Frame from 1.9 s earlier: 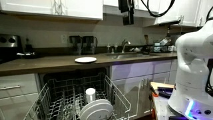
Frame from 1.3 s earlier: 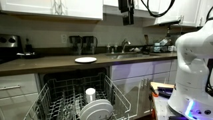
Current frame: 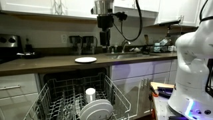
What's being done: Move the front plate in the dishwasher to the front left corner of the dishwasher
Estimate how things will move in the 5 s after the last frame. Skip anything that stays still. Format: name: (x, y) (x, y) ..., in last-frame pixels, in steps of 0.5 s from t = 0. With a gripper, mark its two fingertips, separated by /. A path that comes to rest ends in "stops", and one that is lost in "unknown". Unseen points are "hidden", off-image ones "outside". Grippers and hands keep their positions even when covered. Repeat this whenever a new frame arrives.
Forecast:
white plate: (96, 111) (96, 111) (96, 111) (96, 111) (96, 111) (96, 111) (95, 109) (94, 107) (94, 107) (95, 107) (97, 105)
gripper: (108, 46)/(105, 52) (99, 60)/(97, 64) (98, 65)/(97, 69) (100, 74)/(100, 80) (96, 85)/(97, 92) (94, 93)/(95, 101) (94, 99)/(95, 104) (93, 102)/(93, 104) (92, 102)/(93, 103) (93, 102)/(94, 103) (96, 96)/(96, 96)

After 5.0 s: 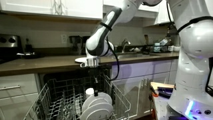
white plate: (97, 105) (96, 107) (96, 110) (96, 111) (96, 111) (96, 111) (95, 111) (95, 109) (94, 108) (94, 106) (93, 105)
gripper: (96, 96)/(96, 96) (96, 91)/(96, 92) (95, 92)/(96, 93) (94, 92)/(97, 95) (96, 97)/(99, 100) (96, 99)/(98, 101) (95, 99)/(97, 103) (95, 102)/(96, 104) (95, 102)/(95, 103) (94, 100)/(95, 101) (94, 99)/(94, 100)

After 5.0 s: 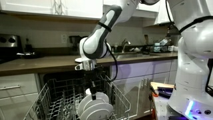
white plate: (93, 105) (93, 98) (94, 90) (93, 83) (85, 79) (78, 80) (73, 83) (69, 86) (65, 89) (65, 89) (64, 93)
gripper: (94, 99)/(94, 100) (94, 95)/(95, 95) (96, 86)/(96, 87) (94, 77)/(94, 78) (86, 73)/(86, 73) (79, 74)/(79, 74) (71, 76)/(71, 77) (67, 81)/(67, 81) (66, 84)/(66, 84) (65, 85)/(65, 85) (64, 83)/(64, 84)

